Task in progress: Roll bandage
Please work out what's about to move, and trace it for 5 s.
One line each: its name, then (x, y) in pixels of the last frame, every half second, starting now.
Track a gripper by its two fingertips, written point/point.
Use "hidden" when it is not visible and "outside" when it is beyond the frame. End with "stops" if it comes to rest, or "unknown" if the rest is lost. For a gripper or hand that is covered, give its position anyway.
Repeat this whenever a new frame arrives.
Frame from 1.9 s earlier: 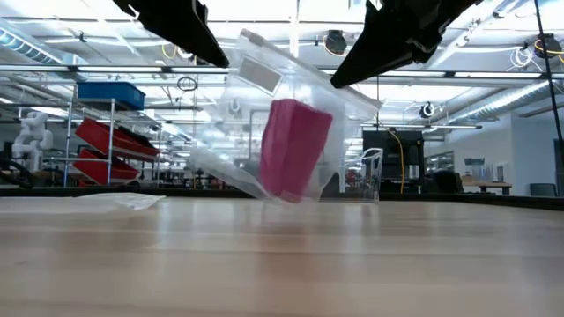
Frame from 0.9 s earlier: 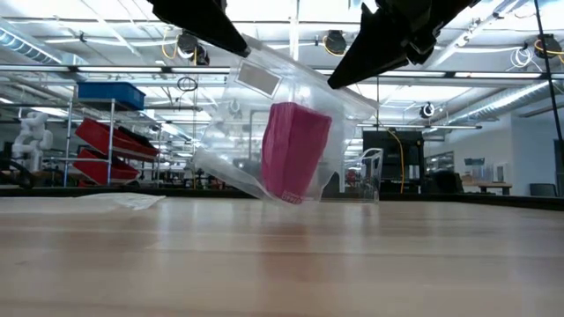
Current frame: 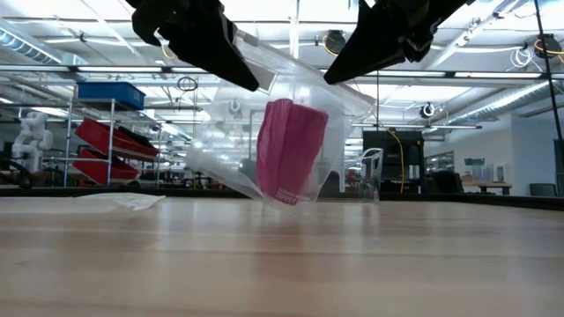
clear zipper bag with label: (279, 122) (279, 124) (281, 119) (278, 119) (273, 123) (270, 126) (253, 125) (236, 124) (225, 123) (239, 125) (246, 128)
pink bandage roll: (289, 150) (290, 151) (283, 148) (275, 151) (268, 156) (267, 154) (256, 155) (244, 156) (238, 156) (251, 152) (255, 160)
robot's left gripper: (258, 87)/(256, 88) (257, 85)/(257, 85) (255, 87)/(255, 87) (261, 74)/(261, 74) (257, 82)/(257, 82) (260, 80)/(260, 80) (261, 79)/(261, 79) (260, 77)/(260, 77) (255, 57)/(251, 55) (259, 41)/(254, 37) (240, 76)/(239, 75)
robot's right gripper: (328, 80)/(328, 80) (333, 86)/(333, 86) (302, 36)/(307, 41) (263, 39)/(273, 49) (253, 25)/(262, 38) (248, 39)/(252, 45) (252, 43)/(253, 43) (262, 57)/(263, 57) (263, 52)/(263, 53) (262, 51)/(262, 51) (266, 42)/(267, 43)

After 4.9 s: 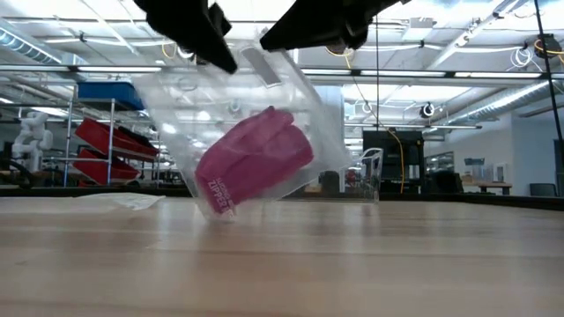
clear zipper bag with label: (244, 128) (252, 130) (259, 132) (264, 133) (266, 132) (258, 129) (239, 120) (221, 110) (208, 96) (194, 82) (184, 80)
pink bandage roll: (254, 159) (258, 162) (262, 164) (266, 165) (270, 164) (263, 162) (243, 155) (223, 147) (208, 135) (192, 124) (170, 112)
robot's left gripper: (237, 70)/(235, 69) (252, 66)/(249, 63) (260, 58)/(253, 49) (270, 71)/(265, 65) (279, 64)/(277, 61) (274, 62)/(274, 62) (272, 56)/(272, 56) (261, 34)/(261, 34) (258, 25)/(258, 25) outside outside
robot's right gripper: (266, 46)/(267, 46) (268, 53)/(268, 53) (270, 54)/(270, 54) (269, 51)/(269, 51) (270, 48)/(270, 48) (272, 52)/(273, 52) (281, 45)/(281, 45) (280, 31)/(280, 31) (285, 43)/(286, 43) (286, 39)/(286, 40) (298, 47)/(300, 49)

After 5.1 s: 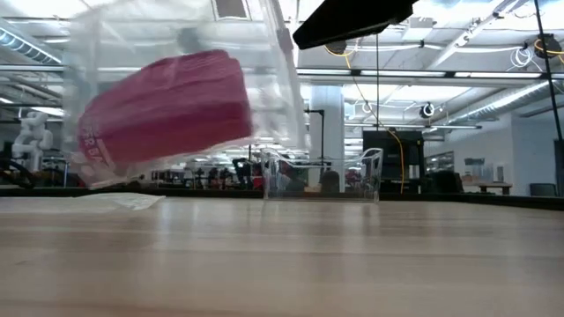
clear zipper bag with label: (182, 80) (196, 84) (213, 82) (215, 82) (209, 85) (203, 82) (200, 66) (194, 49) (186, 40) (178, 46) (170, 54)
pink bandage roll: (166, 110) (191, 116) (211, 111) (217, 109) (213, 117) (205, 115) (199, 98) (195, 78) (192, 68) (186, 76) (181, 87)
robot's right gripper: (298, 43)/(300, 46) (295, 20)/(291, 32) (289, 37)/(289, 38) (294, 45)/(294, 46) (298, 50)/(296, 58) (277, 73)/(278, 76) (276, 64)/(276, 65) (278, 68)/(278, 69) (283, 74)/(283, 75) (287, 78)/(286, 84) (259, 38)/(264, 56)

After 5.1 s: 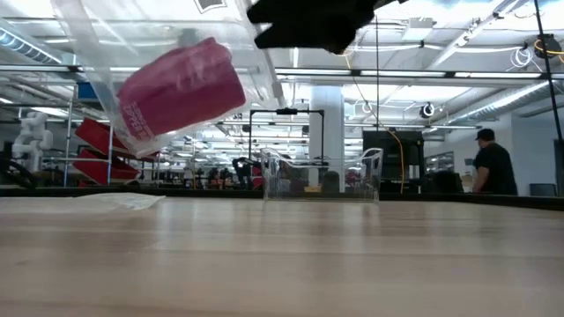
clear zipper bag with label: (169, 55) (168, 61) (169, 63) (176, 70) (225, 107) (295, 120) (317, 117) (325, 145) (323, 164) (321, 167) (321, 169)
pink bandage roll: (181, 89) (181, 97) (178, 98) (183, 103) (241, 141) (315, 135) (334, 126) (338, 152) (339, 176) stops
robot's left gripper: outside outside outside outside (232, 36)/(231, 35) (216, 69)/(217, 72) (190, 95)/(187, 95) (195, 115)/(192, 119) (198, 144)/(196, 150) (198, 144)/(197, 151) (192, 136)/(193, 144)
robot's right gripper: (252, 24)/(258, 45) (231, 38)/(239, 54) (253, 27)/(262, 39) (233, 32)/(240, 43) (248, 65)/(248, 65) (311, 85)/(311, 85) (319, 85)/(319, 85) (326, 116)/(326, 116) (329, 154)/(329, 154) (323, 149)/(321, 147) (317, 129)/(320, 121)

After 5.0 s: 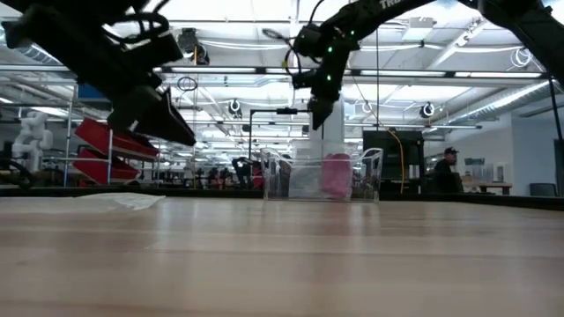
robot's left gripper: (192, 136)/(193, 144) (172, 98)/(172, 102) (146, 88)/(148, 92) (147, 91)/(148, 94) (147, 92)/(149, 94) (147, 93)/(149, 94) (149, 94)/(151, 95) (153, 104)/(156, 107) (175, 106)/(177, 109) (199, 129)/(201, 133) (210, 126)/(212, 129)
robot's right gripper: (317, 129)/(320, 121) (287, 84)/(292, 87) (237, 111)/(240, 113) (146, 137)/(157, 141) (95, 189)/(111, 187) (134, 180)/(144, 178) (233, 197)/(237, 187) (296, 133)/(300, 126) (364, 124)/(369, 123) (403, 146)/(398, 147) (397, 129)/(399, 131)

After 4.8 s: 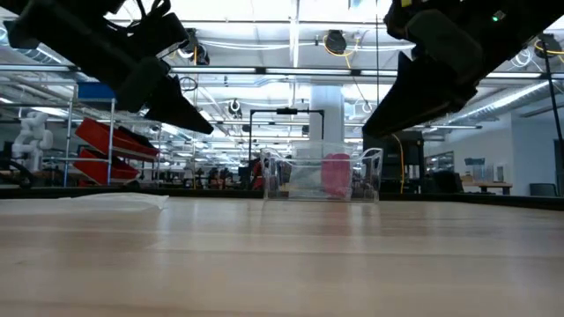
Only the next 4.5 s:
orange bandage: hidden hidden hidden hidden (541, 214) (539, 213) (539, 213) (506, 215) (472, 218) (461, 221)
robot's left gripper: (208, 128)/(210, 131) (210, 126)/(212, 128) (212, 123)/(215, 124) (217, 116)/(220, 118) (217, 116)/(220, 118) (219, 118)/(218, 118) (249, 110)/(244, 108) (272, 133)/(267, 132) (280, 139)/(267, 139) (290, 115)/(273, 117)
robot's right gripper: (369, 133)/(375, 135) (492, 96)/(490, 98) outside outside (489, 209)/(489, 209) outside outside outside (460, 200)/(460, 200) (491, 210)/(491, 210)

